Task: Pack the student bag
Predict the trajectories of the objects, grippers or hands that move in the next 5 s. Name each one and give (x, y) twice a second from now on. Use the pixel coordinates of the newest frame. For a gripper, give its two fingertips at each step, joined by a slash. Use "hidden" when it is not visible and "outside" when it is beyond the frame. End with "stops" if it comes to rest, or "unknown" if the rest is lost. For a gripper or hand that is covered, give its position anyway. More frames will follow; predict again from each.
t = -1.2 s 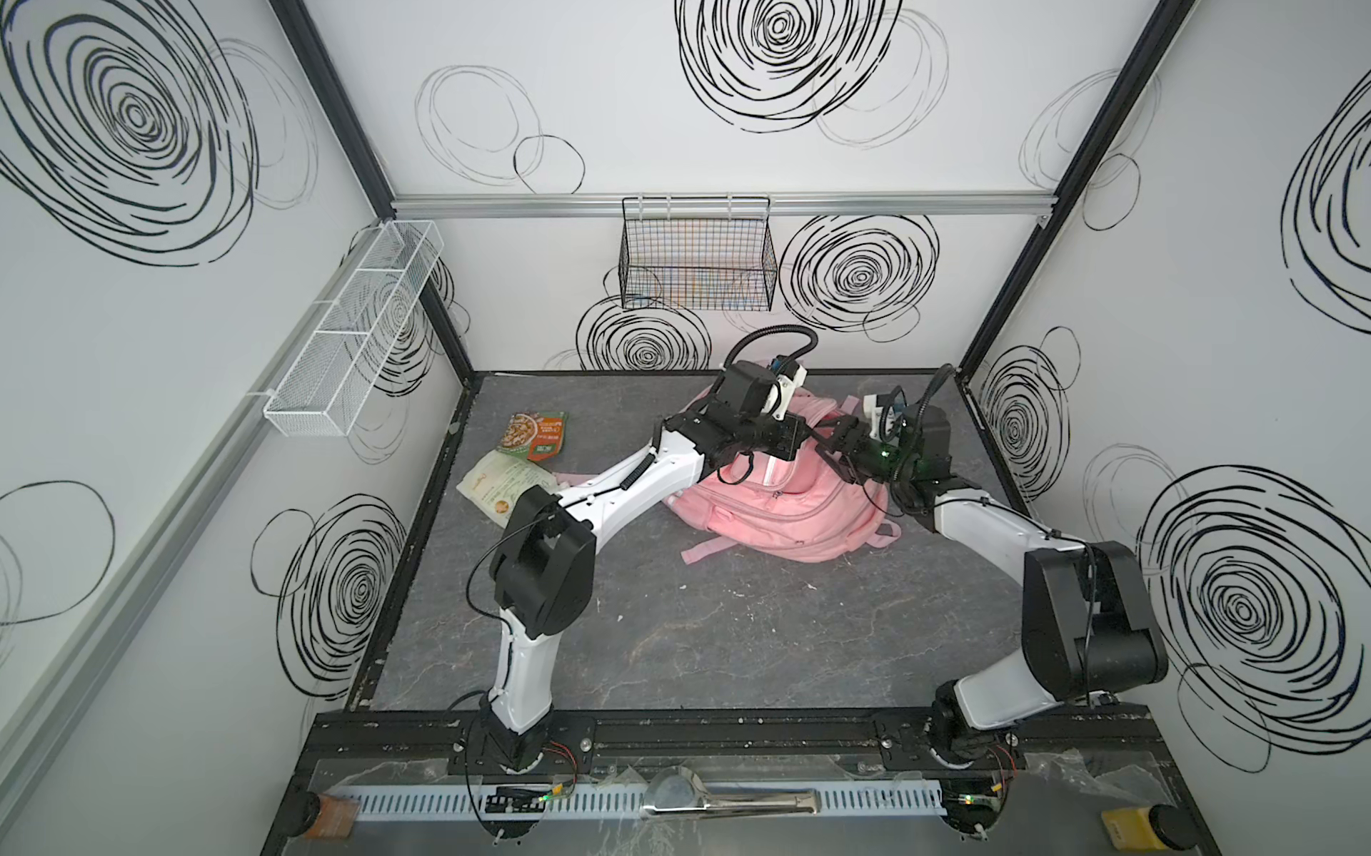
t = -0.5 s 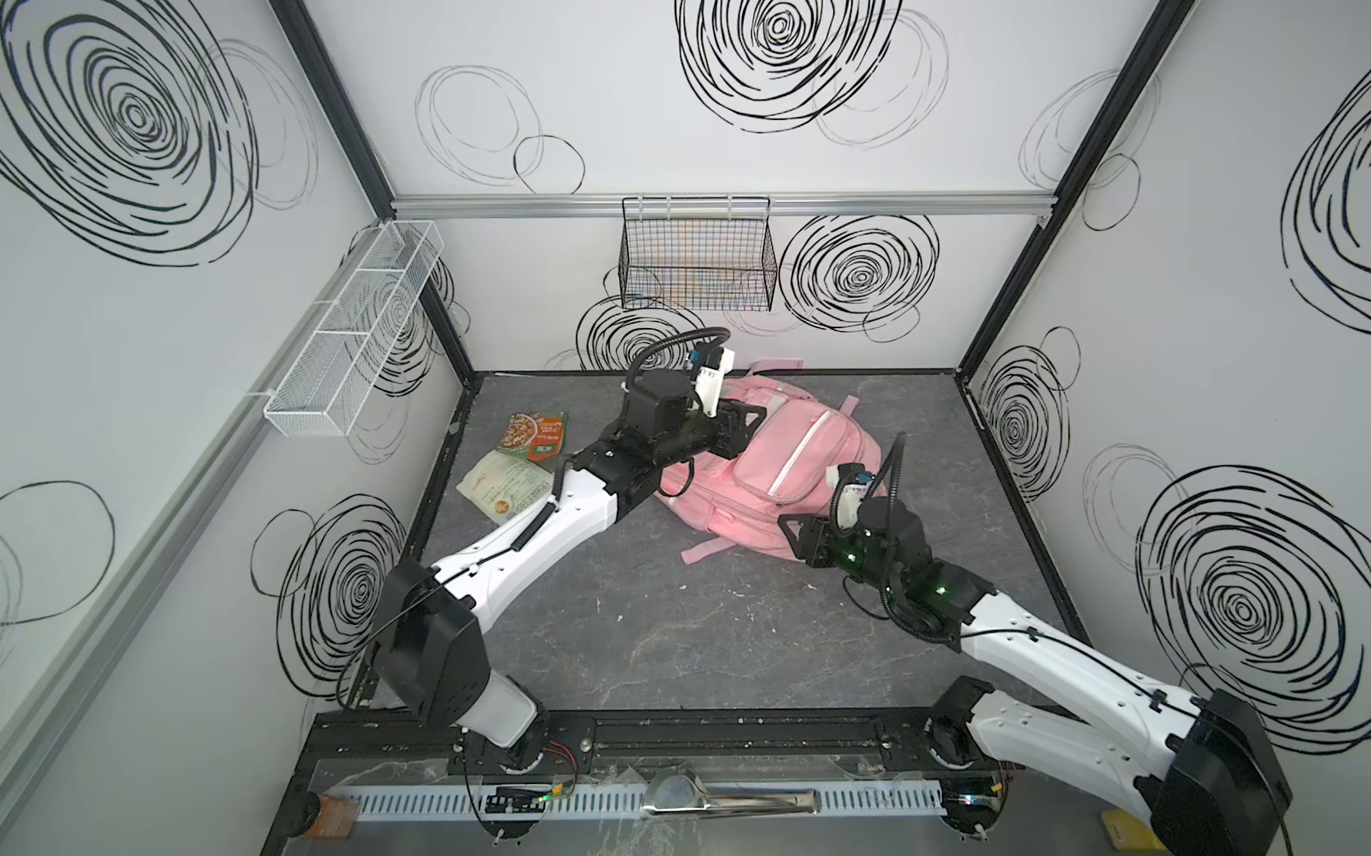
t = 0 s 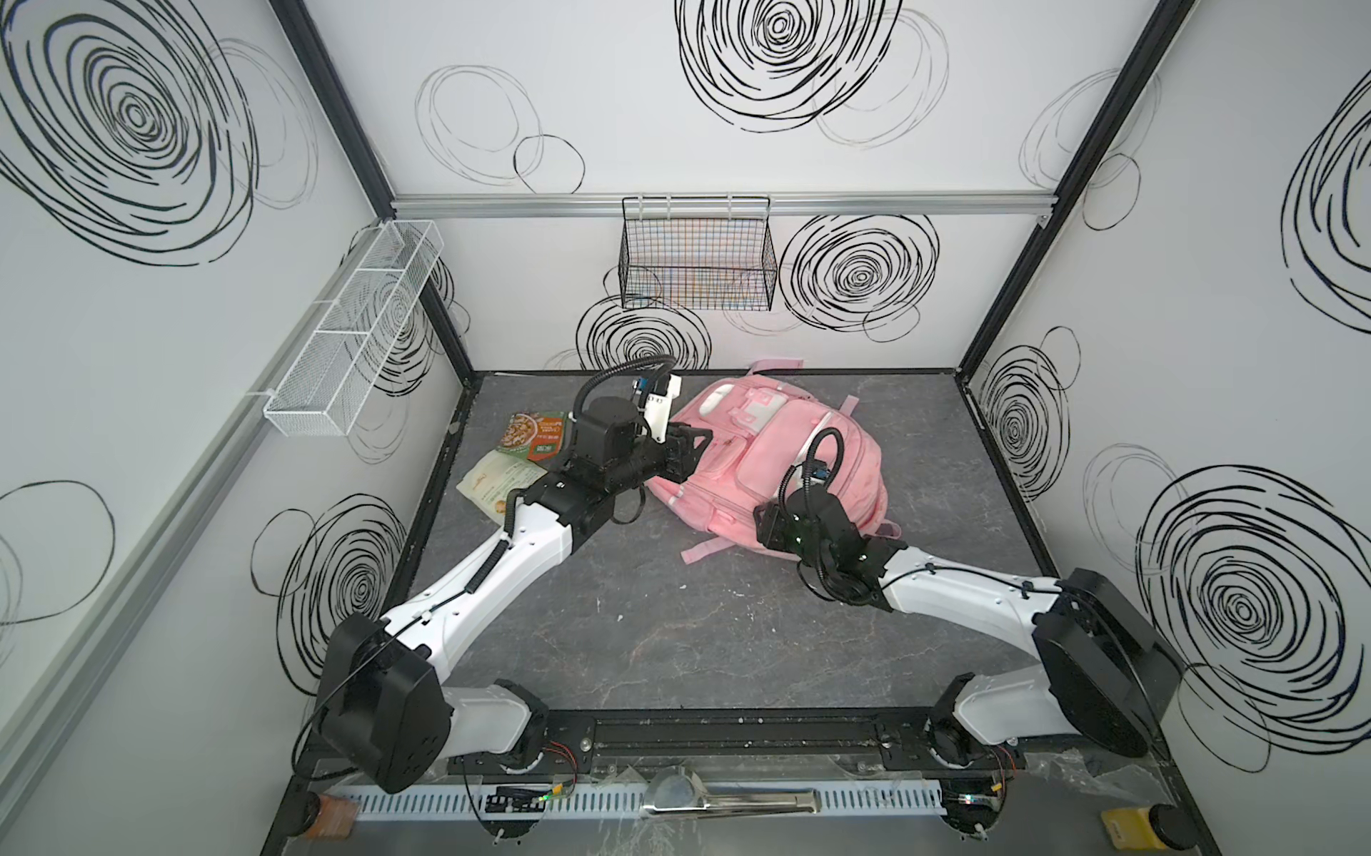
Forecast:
pink backpack: (767, 464) (767, 462) (774, 471) (774, 481) (773, 489) (771, 497) (766, 502) (760, 507) (754, 511) (750, 520) (741, 523)
robot's left gripper: (692, 429)/(711, 435) (684, 430)/(703, 435) (719, 449)/(737, 466) (773, 494)/(781, 524) (790, 515)/(790, 520) (786, 513)/(786, 517) (746, 490)/(752, 528) (777, 506)/(787, 546) (784, 523)/(785, 526) (755, 518)/(758, 527) (772, 507)/(782, 536)
robot's right gripper: (754, 510)/(778, 515) (770, 507)/(772, 508) (777, 513)/(778, 514) (789, 530)/(790, 530) (792, 532)/(793, 532) (836, 516)/(837, 516) (829, 514)/(830, 514) (804, 524)/(804, 524) (811, 525)/(811, 525) (837, 511)/(837, 511) (800, 524)/(800, 524)

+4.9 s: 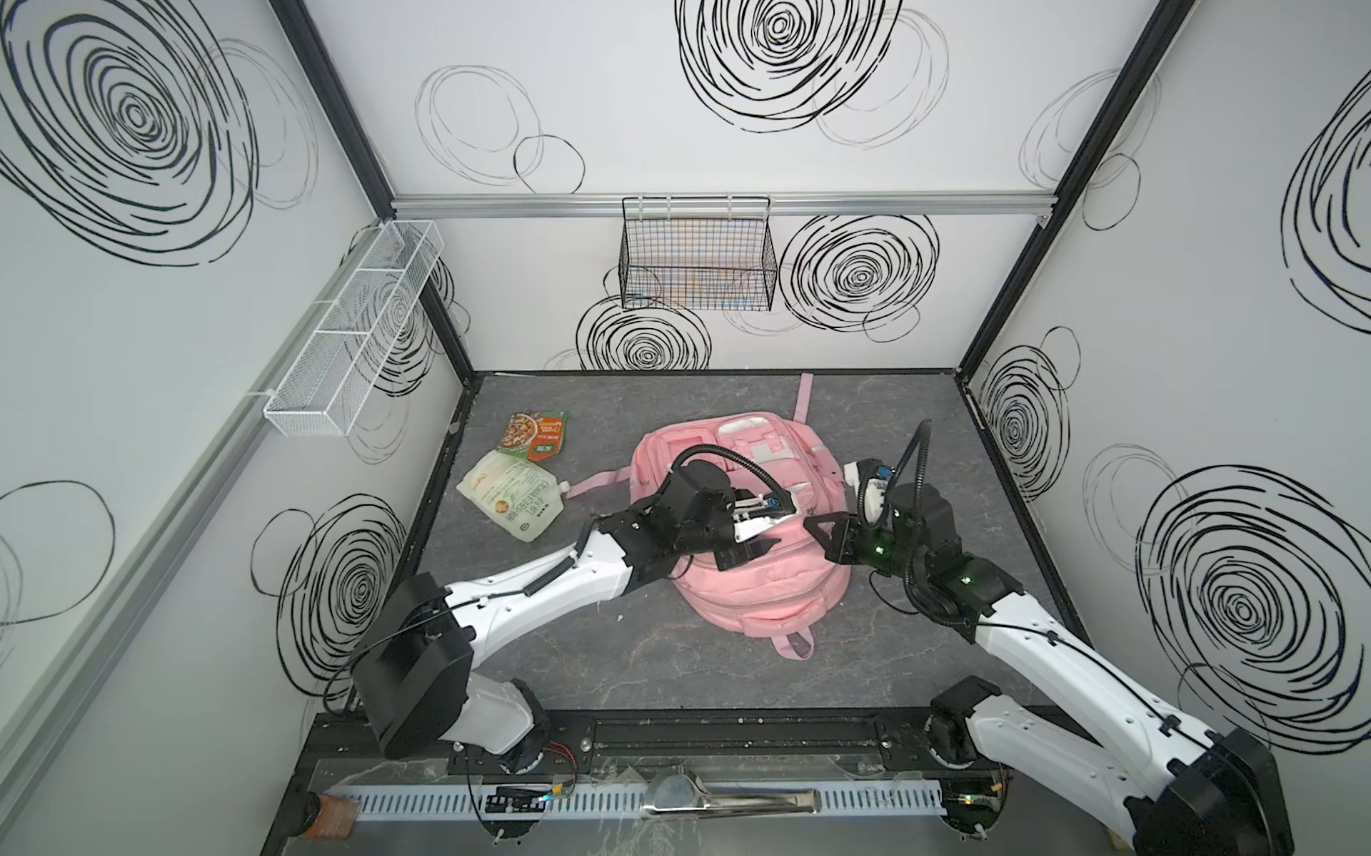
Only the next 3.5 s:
robot's left gripper: (769, 509)/(779, 538) (777, 518)/(777, 519) (761, 528)/(762, 530) (745, 530)/(745, 532) (745, 526)/(746, 535) (670, 452)/(712, 494) (539, 504)/(590, 507) (528, 493)/(580, 490)
robot's right gripper: (803, 523)/(803, 523) (803, 525)/(804, 525) (815, 520)/(815, 520) (804, 520)/(804, 520) (811, 505)/(819, 505) (918, 471)/(947, 487) (904, 493)/(942, 500) (905, 485)/(958, 497)

